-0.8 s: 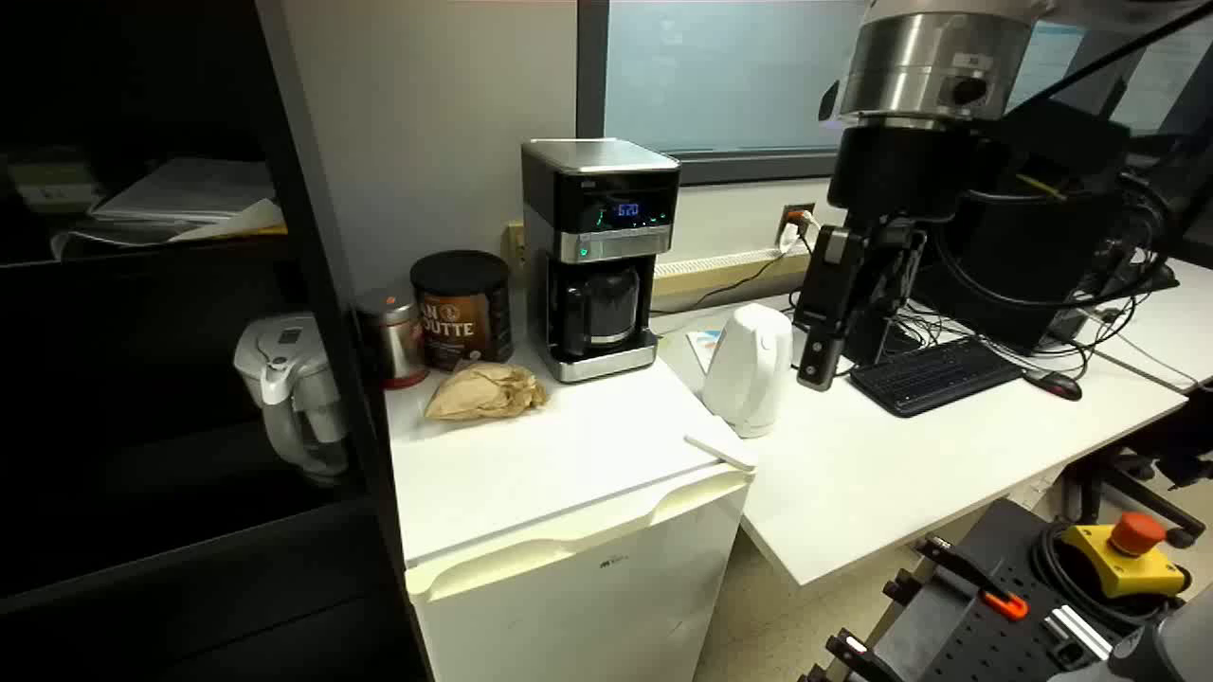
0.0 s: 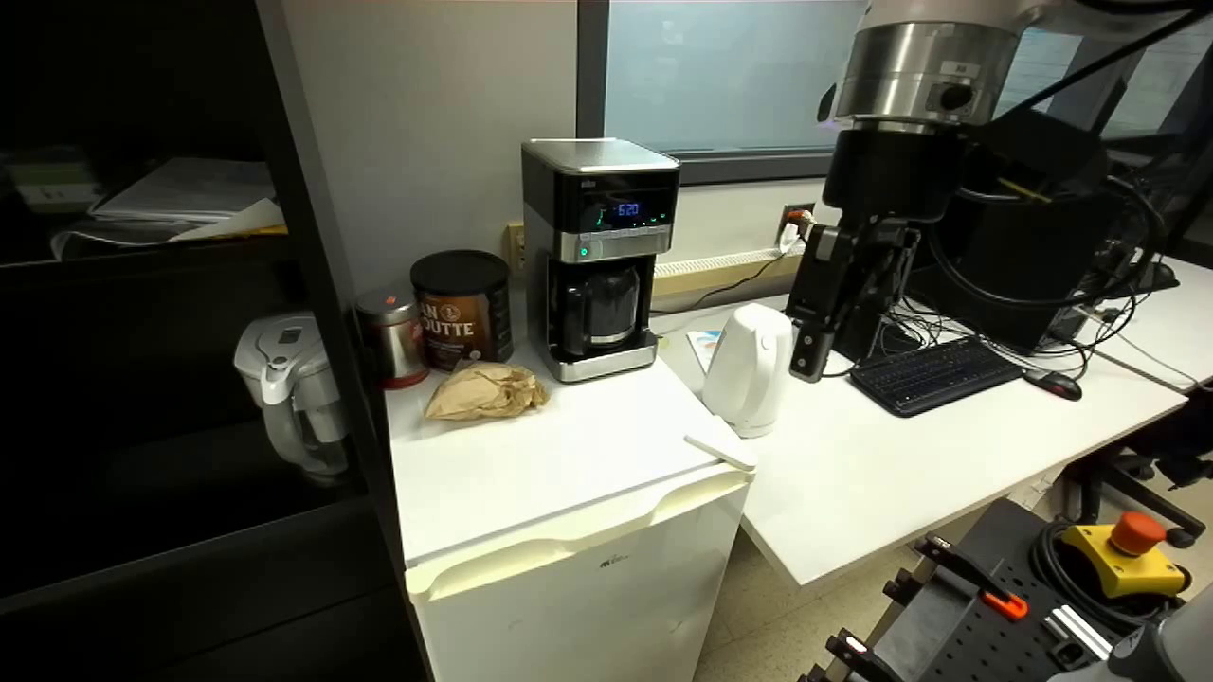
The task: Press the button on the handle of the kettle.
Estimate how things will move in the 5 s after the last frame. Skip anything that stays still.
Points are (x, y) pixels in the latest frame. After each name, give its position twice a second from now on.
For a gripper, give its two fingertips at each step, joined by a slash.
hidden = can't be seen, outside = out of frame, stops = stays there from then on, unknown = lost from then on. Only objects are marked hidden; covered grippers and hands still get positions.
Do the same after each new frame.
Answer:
gripper: (852, 354)/(804, 376) (815, 333)/(760, 346) (791, 324)/(736, 327) (780, 333)/(757, 332) (790, 334)/(789, 333) (794, 328)/(793, 328) (787, 327)/(786, 326) (773, 332)/(772, 332) (770, 333)/(769, 333) (767, 330)/(766, 330) (780, 318)/(779, 318)

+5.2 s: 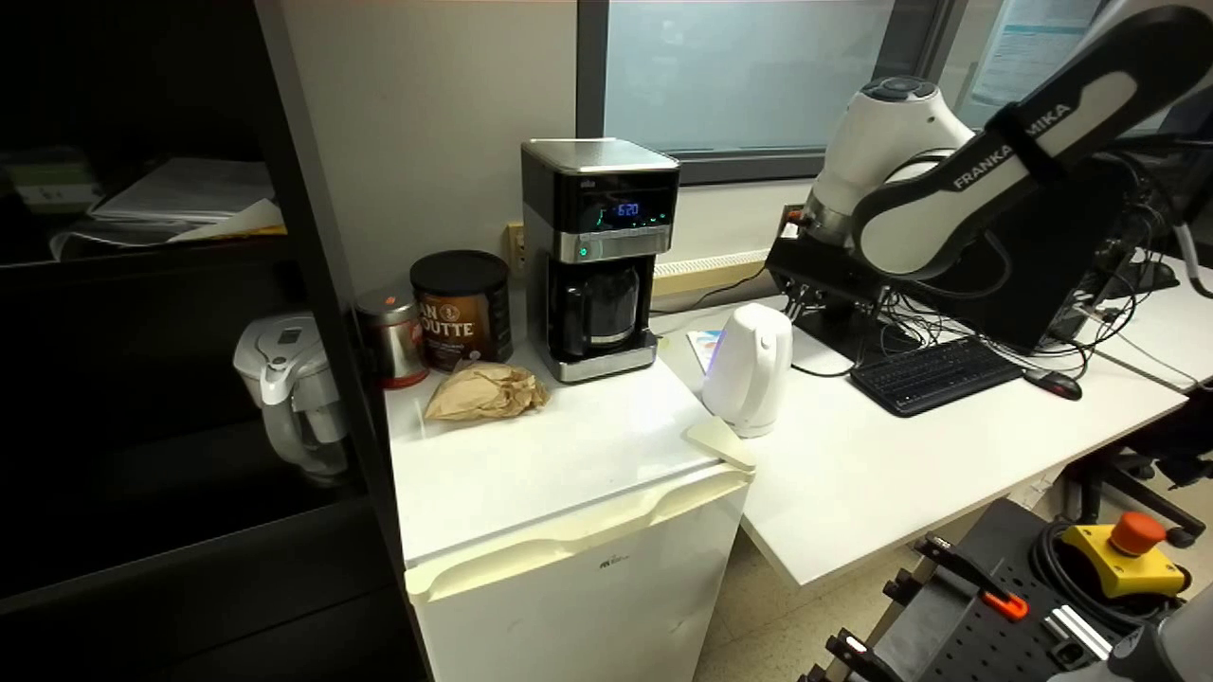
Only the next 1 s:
gripper: (792, 313)/(791, 313) (817, 305)/(817, 304) (824, 307)/(823, 306)

